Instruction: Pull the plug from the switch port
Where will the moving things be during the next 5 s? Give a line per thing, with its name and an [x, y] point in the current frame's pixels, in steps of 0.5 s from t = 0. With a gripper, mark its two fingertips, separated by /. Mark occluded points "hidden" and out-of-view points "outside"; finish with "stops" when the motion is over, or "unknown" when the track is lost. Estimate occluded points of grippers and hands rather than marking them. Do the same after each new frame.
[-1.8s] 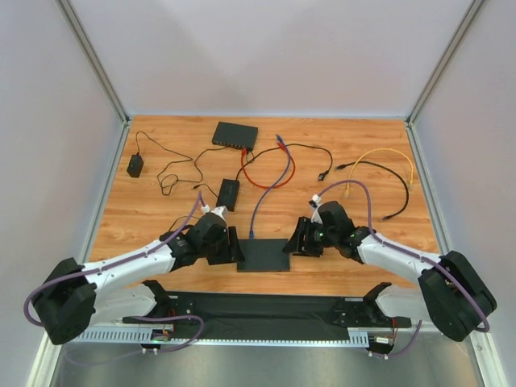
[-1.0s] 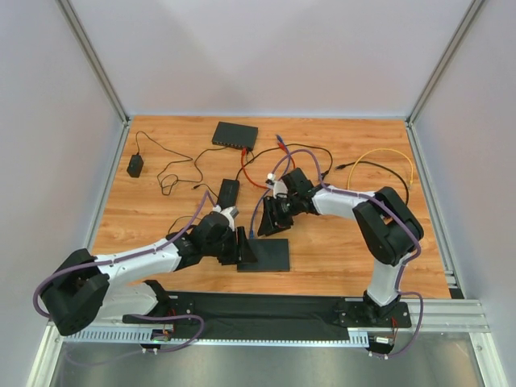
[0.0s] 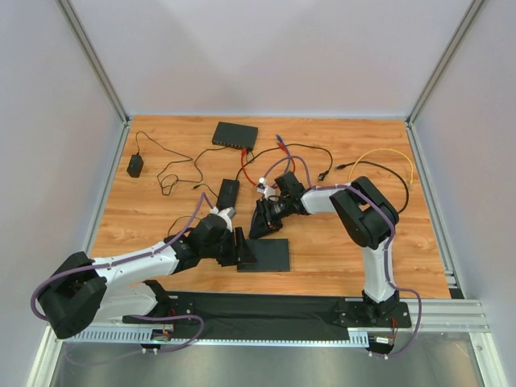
blue ethernet cable: [273, 185] [273, 185] [273, 184] [275, 179] [283, 163] [299, 150] [342, 138] [367, 120] [379, 153] [401, 178] [411, 192]
robot's left gripper: [245, 261]/[255, 259] [245, 261]/[255, 259] [249, 260]/[259, 258] [251, 259]/[261, 258] [243, 261]/[255, 260] [228, 246]/[241, 245] [226, 249]/[239, 248] [226, 250]/[239, 250] [228, 253]/[241, 252] stops
robot's right gripper: [249, 236]/[252, 237] [249, 237]/[250, 237] [248, 236]/[249, 236] [247, 225]/[247, 226] [254, 218]/[255, 218] [273, 192]/[274, 192] [317, 171]/[317, 171] [339, 141]/[340, 142] [356, 171]/[356, 172] [367, 198]/[368, 199] [365, 213]/[366, 214]

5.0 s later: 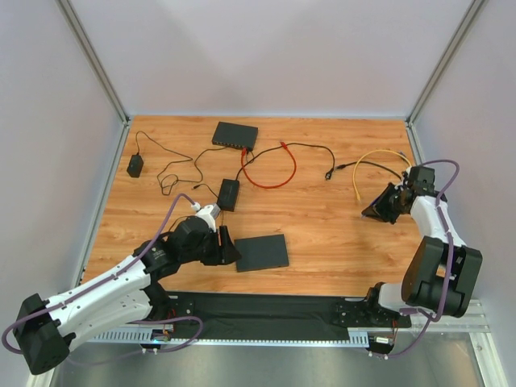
blue ethernet cable: [411, 193] [403, 199] stops
robot's left gripper: [228, 256]/[240, 256] [227, 256]/[239, 255] [216, 260]/[229, 259] [222, 267]/[227, 267] [236, 269]/[240, 269] [258, 283]/[262, 284] [241, 253]/[248, 254] [231, 259]/[236, 259] [243, 271]/[247, 271] [250, 258]/[257, 259] [231, 234]/[245, 237]
robot's right gripper: [364, 213]/[365, 214] [361, 211]/[370, 219] [318, 217]/[326, 218] [298, 248]/[298, 248] [293, 253]/[293, 253] [272, 223]/[273, 223] [296, 241]/[297, 241] [289, 251]/[289, 251] [275, 239]/[276, 239] [275, 226]/[276, 226] [283, 259]/[293, 260]

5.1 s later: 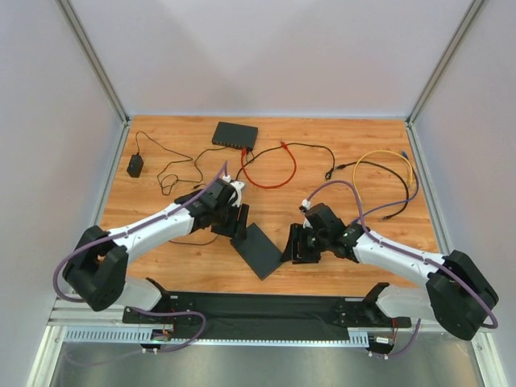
flat black switch box: [259, 252] [259, 251] [268, 250] [299, 253] [317, 253] [319, 255] stops
robot's left gripper: [231, 233]/[246, 237] [233, 234]/[247, 239] [244, 241]/[255, 244] [280, 262]/[290, 265] [294, 278]/[304, 282] [295, 271]/[307, 277] [286, 239]/[305, 249] [212, 195]/[236, 198] [177, 149]/[199, 141] [195, 131]/[211, 124] [210, 135]/[224, 132]
robot's right gripper: [281, 261]/[292, 262] [269, 262]/[278, 266] [277, 262]/[286, 266] [319, 247]/[330, 252] [329, 244]/[340, 249] [336, 250]/[347, 256] [331, 233]/[352, 243] [308, 190]/[328, 198] [251, 159]/[269, 163] [238, 147]/[251, 148] [246, 146]/[259, 148]

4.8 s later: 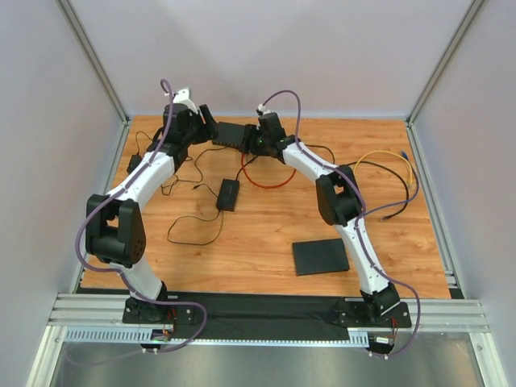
red ethernet cable: [272, 187] [272, 187] [272, 187] [272, 187] [272, 187] [272, 187] [280, 185] [293, 180] stops
robot's left gripper: [203, 130]/[218, 126] [216, 139]/[228, 137] [222, 145]/[233, 142] [211, 119]/[225, 115] [209, 131]/[222, 126] [213, 134]/[223, 128] [216, 140]/[224, 135] [221, 150]/[228, 146] [221, 152]/[229, 147] [210, 135]/[223, 130] [235, 139]/[245, 137]
robot's right gripper: [243, 149]/[256, 150] [252, 138]/[266, 141] [243, 131]/[254, 134] [246, 131]/[258, 134] [250, 134]/[261, 139] [249, 135]/[257, 140] [252, 135]/[259, 139] [256, 137]/[263, 141] [257, 143]/[264, 147] [258, 143]/[273, 145] [262, 148]/[273, 149]

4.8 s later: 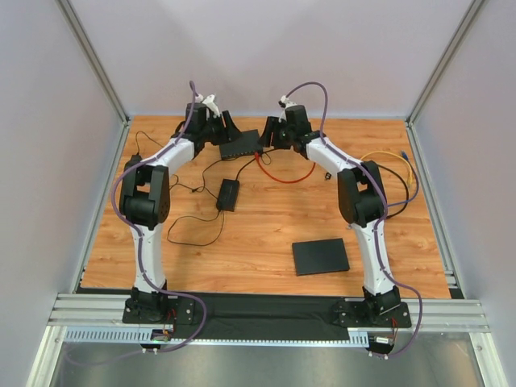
black power brick with cords: [228, 195] [228, 195] [228, 195] [227, 197] [231, 204] [254, 226] [274, 248] stops
robot's left gripper: [231, 137]/[242, 134] [237, 137]/[247, 135] [232, 138]/[243, 136] [211, 143]/[221, 138] [204, 141]/[213, 136] [204, 139]/[214, 134] [216, 140]/[225, 136] [216, 132]/[228, 129] [212, 141]/[224, 135] [216, 147]/[226, 140] [217, 150]/[225, 144]
robot's right gripper: [261, 142]/[272, 144] [256, 155]/[266, 155] [238, 163]/[245, 162] [231, 177]/[239, 176] [243, 189]/[251, 187] [288, 230]/[297, 228] [283, 194]/[300, 192] [264, 134]/[279, 137] [265, 132]/[278, 138] [261, 134]/[269, 139] [257, 144]/[261, 146]

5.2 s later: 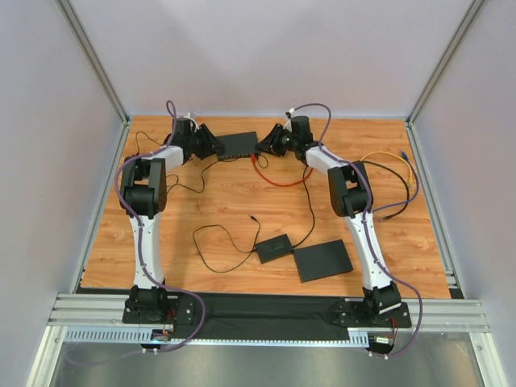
red ethernet cable: [293, 184] [285, 198] stops
robot's left gripper: [217, 151]/[224, 146] [213, 162]/[220, 156] [214, 166]/[225, 161] [239, 140]/[245, 139] [246, 155]/[252, 154] [245, 153]/[251, 152] [243, 153]/[249, 153] [230, 154]/[239, 158] [234, 153]/[243, 158] stops
robot's right gripper: [257, 147]/[261, 150] [253, 160]/[257, 162] [254, 159]/[263, 163] [258, 165]/[264, 167] [253, 164]/[256, 166] stops

